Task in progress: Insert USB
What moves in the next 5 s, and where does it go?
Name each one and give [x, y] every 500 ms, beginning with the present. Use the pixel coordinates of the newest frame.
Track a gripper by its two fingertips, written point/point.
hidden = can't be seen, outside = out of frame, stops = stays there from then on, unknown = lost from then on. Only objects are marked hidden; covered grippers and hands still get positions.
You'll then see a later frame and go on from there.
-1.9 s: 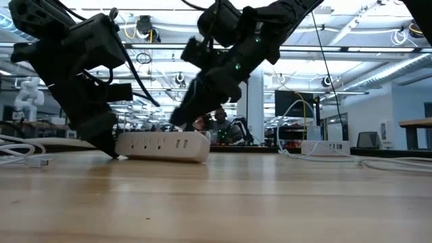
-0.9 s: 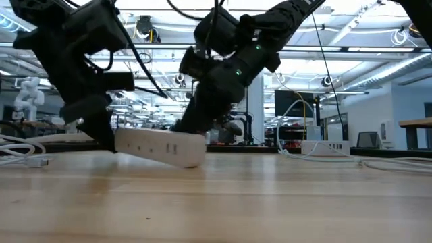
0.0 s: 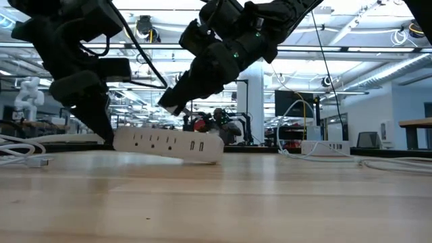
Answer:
white power strip: [168, 144] [168, 146] [168, 148] [137, 147] [109, 148] [102, 148] [114, 148] [148, 151] [179, 152] [186, 152] [186, 153]
black charger with white label: [173, 105] [172, 118] [174, 129] [180, 138] [183, 142] [190, 139] [202, 125] [233, 106] [213, 120] [196, 123] [196, 131]
robot's left gripper: [114, 138]/[114, 138] [112, 142]/[112, 142] [111, 141]/[111, 141] [129, 123]/[126, 120] [131, 120]/[126, 123] [109, 125]/[107, 131] [110, 143]/[108, 150] [150, 150]/[149, 149] [179, 156]/[177, 155] [183, 156]/[180, 155] [183, 156]/[180, 155]
robot's right gripper: [166, 101]/[165, 103] [168, 99]/[164, 102] [167, 127]/[166, 129] [178, 141]/[176, 142] [178, 140]/[176, 141] [183, 137]/[181, 138] [195, 120]/[191, 123] [238, 96]/[232, 100] [201, 108]/[201, 110] [187, 111]/[185, 113] [193, 132]/[193, 135]

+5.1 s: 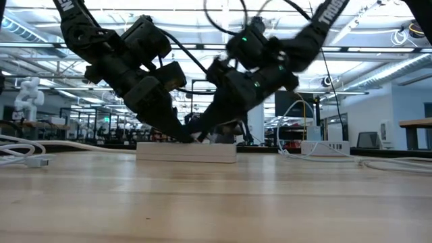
black charger with white label: [196, 133] [203, 134] [205, 134] [206, 134] [209, 137] [210, 143] hidden hidden hidden [216, 147] [216, 148]
robot's right gripper: [193, 135]/[194, 137] [197, 131]/[198, 134] [204, 119]/[205, 118] [206, 116]/[205, 111] [206, 123]/[205, 122] [209, 126]/[210, 125] [202, 146]/[207, 144] [199, 146]/[202, 145] [196, 138]/[201, 138] [222, 145]/[223, 145] [264, 129]/[264, 130]

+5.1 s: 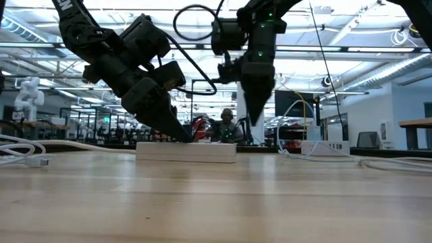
black charger with white label: [216, 148] [217, 147] [225, 146] [234, 148] [243, 150] [243, 150] [243, 150] [228, 139] [204, 120] [186, 108] [189, 120]
robot's right gripper: [254, 124]/[254, 126] [218, 125]/[223, 126] [207, 140]/[211, 138] [213, 148]/[216, 147] [219, 132]/[222, 133] [229, 139]/[236, 139] [234, 148]/[241, 148] [234, 150]/[236, 149] [193, 118]/[196, 119] [181, 95]/[186, 99] [183, 112]/[188, 114]

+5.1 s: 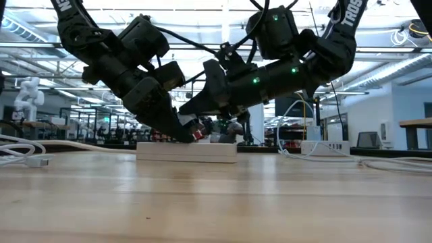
black charger with white label: [190, 122] [194, 127] [204, 134] [203, 133] [203, 133] [203, 133] [203, 133] [205, 133] [211, 134] [225, 134] [225, 134]
robot's left gripper: [182, 156]/[180, 156] [183, 156]/[180, 156] [183, 152]/[181, 152] [173, 138]/[171, 139] [160, 134]/[157, 135] [147, 145]/[144, 149] [148, 150]/[145, 153] stops
robot's right gripper: [182, 110]/[187, 113] [187, 122]/[192, 124] [196, 142]/[201, 143] [198, 143]/[199, 143] [199, 144]/[199, 144] [199, 144]/[199, 144] [199, 144]/[199, 144] [199, 143]/[199, 143] [202, 127]/[202, 127] [214, 107]/[217, 108] [223, 119]/[221, 119]

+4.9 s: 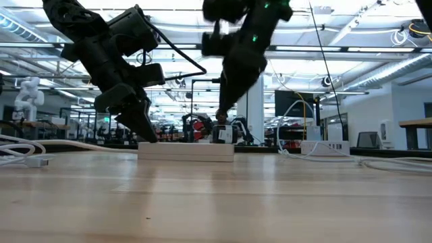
black charger with white label: [225, 134] [222, 134] [202, 129] [176, 117] [194, 118] [191, 124] [188, 127] [187, 126] [189, 126] [193, 127] [196, 129]
robot's left gripper: [148, 152]/[148, 152] [148, 152]/[148, 152] [149, 151]/[149, 151] [151, 152]/[151, 152] [155, 150]/[155, 150] [155, 149]/[155, 149] [155, 149]/[155, 149] [155, 150]/[155, 150] [155, 149]/[155, 149] [156, 149]/[156, 149] [158, 147]/[158, 147]
robot's right gripper: [222, 111]/[221, 111] [222, 135]/[220, 133] [196, 123]/[197, 122] [167, 104]/[172, 105] [193, 111]/[198, 114] [190, 117]/[194, 120] [186, 124]/[191, 126] [187, 128]/[192, 129] [192, 136]/[196, 136] [210, 152]/[210, 152] [210, 149]/[210, 149]

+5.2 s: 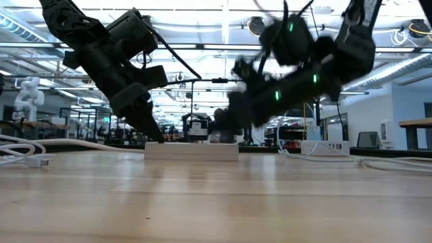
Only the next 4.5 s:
white power strip: [192, 151] [191, 151] [189, 151] [188, 151] [190, 151] [190, 151] [183, 151] [161, 150] [136, 150] [120, 149]
black charger with white label: [198, 130] [197, 131] [197, 132] [196, 133] [197, 133] [197, 133] [190, 133] [169, 133] [144, 132] [128, 132]
robot's left gripper: [159, 147]/[159, 147] [161, 145]/[161, 145] [161, 145]/[161, 145] [161, 145]/[161, 145] [167, 140]/[167, 140] [167, 140]/[167, 140] [171, 137]/[171, 137] [170, 137]/[170, 137] [172, 135]/[172, 135] [181, 110]/[181, 110]
robot's right gripper: [209, 132]/[209, 132] [196, 113]/[196, 113] [197, 134]/[197, 134] [198, 141]/[198, 141] [203, 111]/[204, 111] [311, 118]/[312, 121] [374, 159]/[375, 155] [383, 155]/[385, 151] [389, 168]/[390, 162] [343, 113]/[343, 113]

